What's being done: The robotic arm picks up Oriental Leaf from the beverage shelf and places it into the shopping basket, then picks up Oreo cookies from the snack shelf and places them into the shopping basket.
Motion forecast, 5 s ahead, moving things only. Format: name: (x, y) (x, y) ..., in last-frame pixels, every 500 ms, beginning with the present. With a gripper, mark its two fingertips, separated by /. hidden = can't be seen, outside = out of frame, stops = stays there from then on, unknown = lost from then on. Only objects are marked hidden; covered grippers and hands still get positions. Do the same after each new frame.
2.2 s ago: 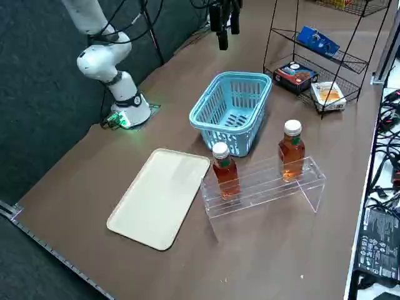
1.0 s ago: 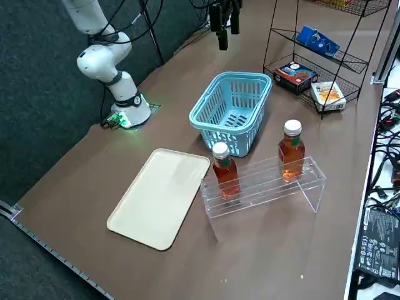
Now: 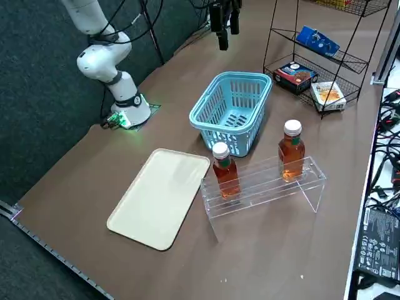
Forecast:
gripper: (224, 50)/(235, 34) (222, 57)/(229, 41) (218, 77)/(219, 60) (223, 98)/(215, 81) (221, 120)/(211, 102) (221, 135)/(212, 115) (225, 151)/(216, 129) (228, 162)/(219, 140) (228, 169)/(220, 146) (229, 173)/(220, 150) (229, 173)/(220, 151)

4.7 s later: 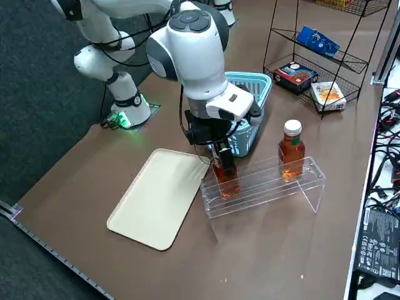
amber tea bottle with white cap: (226, 172) (226, 172) (226, 169) (222, 153) (218, 137) (216, 113) (216, 88) (217, 70) (222, 91) (226, 108) (226, 114)
gripper: (229, 173)/(220, 150) (228, 172)/(221, 152) (228, 169)/(222, 155) (230, 165)/(225, 152) (221, 137)/(217, 123) (203, 91)/(203, 79) (207, 66)/(211, 56) (214, 55)/(220, 46) (222, 77)/(228, 68) (224, 107)/(229, 98) (225, 119)/(230, 110)

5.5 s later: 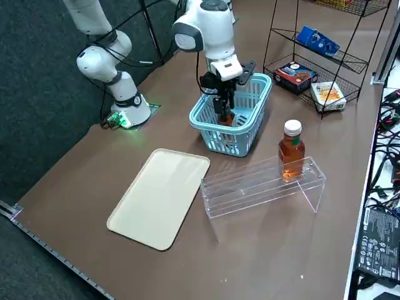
gripper: (225, 121)/(231, 110) (229, 109)/(238, 94) (223, 76)/(233, 61) (218, 57)/(229, 42) (230, 41)/(233, 24) (240, 39)/(235, 19) (256, 43)/(244, 25) (269, 43)/(254, 30) (276, 38)/(261, 28) (279, 39)/(264, 30) (286, 42)/(272, 33)

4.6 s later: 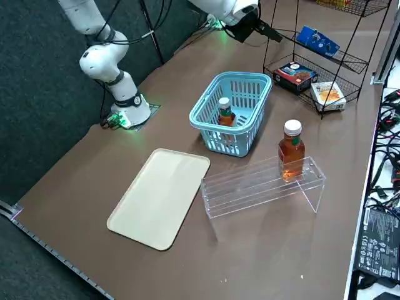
gripper: (280, 40)/(265, 30) (288, 42)/(274, 33) (300, 40)/(284, 31) (308, 38)/(292, 29) (315, 37)/(298, 28) (316, 40)/(299, 31) (318, 39)/(302, 31) (320, 41)/(304, 32) (321, 41)/(304, 33) (320, 42)/(304, 34) (319, 41)/(307, 35)

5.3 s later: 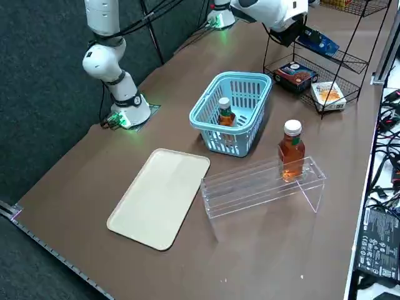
blue Oreo cookie box: (317, 41) (320, 36) (323, 31) (325, 27) (325, 22) (312, 24) (299, 25) (285, 27) (268, 31) (250, 36) (241, 41)
gripper: (319, 41)/(308, 36) (319, 41)/(308, 35) (322, 35)/(311, 30) (325, 23)/(314, 19) (325, 20)/(313, 16) (313, 21)/(302, 16) (297, 17)/(287, 12) (285, 24)/(275, 18) (268, 27)/(260, 19) (248, 30)/(246, 20) (235, 30)/(239, 22)

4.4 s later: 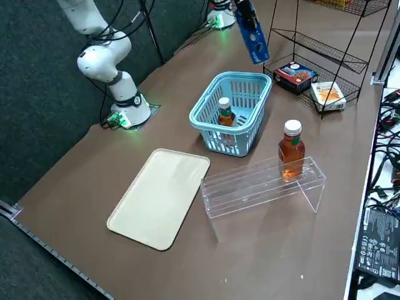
blue Oreo cookie box: (252, 36) (242, 40) (233, 45) (232, 61) (233, 77) (237, 92) (239, 105) stops
gripper: (251, 30)/(247, 20) (237, 30)/(240, 21) (230, 35)/(236, 27) (230, 53)/(235, 46) (231, 74)/(237, 66) (238, 90)/(243, 82) (239, 100)/(244, 92) (238, 101)/(246, 88) (239, 92)/(248, 79) (237, 64)/(247, 52) (236, 49)/(247, 37)

